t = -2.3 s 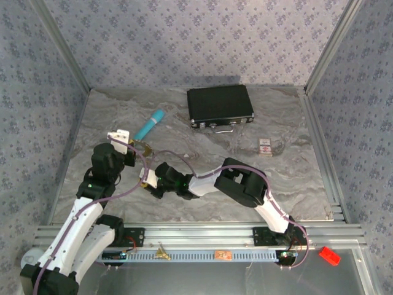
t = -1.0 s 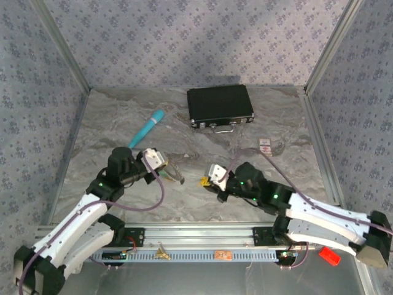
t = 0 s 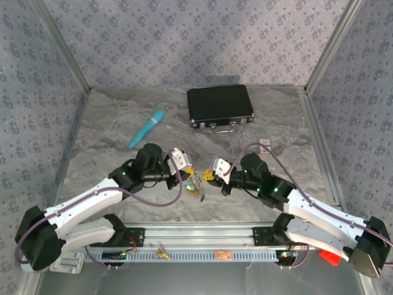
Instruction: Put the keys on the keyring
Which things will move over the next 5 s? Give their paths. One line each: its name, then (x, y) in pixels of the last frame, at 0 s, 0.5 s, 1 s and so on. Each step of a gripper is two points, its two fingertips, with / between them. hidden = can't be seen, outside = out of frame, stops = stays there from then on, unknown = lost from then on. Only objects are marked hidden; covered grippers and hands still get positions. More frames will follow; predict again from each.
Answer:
robot's right gripper: (204, 176)/(204, 176) (201, 171)/(201, 171) (198, 170)/(198, 170) (198, 168)/(198, 168) (197, 166)/(197, 166) (196, 166)/(196, 165) (198, 166)/(201, 159) (200, 177)/(201, 170) (198, 176)/(198, 171) (197, 175)/(197, 174) (196, 177)/(197, 171)

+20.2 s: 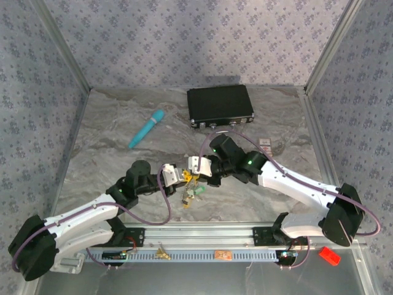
robot's right gripper: (194, 177)/(194, 176) (203, 175)/(205, 168) (200, 177)/(202, 170) (196, 180)/(197, 174) (198, 181)/(198, 175) (197, 182)/(197, 176) (197, 181)/(197, 178) (196, 182)/(196, 175) (195, 181)/(195, 179) stops

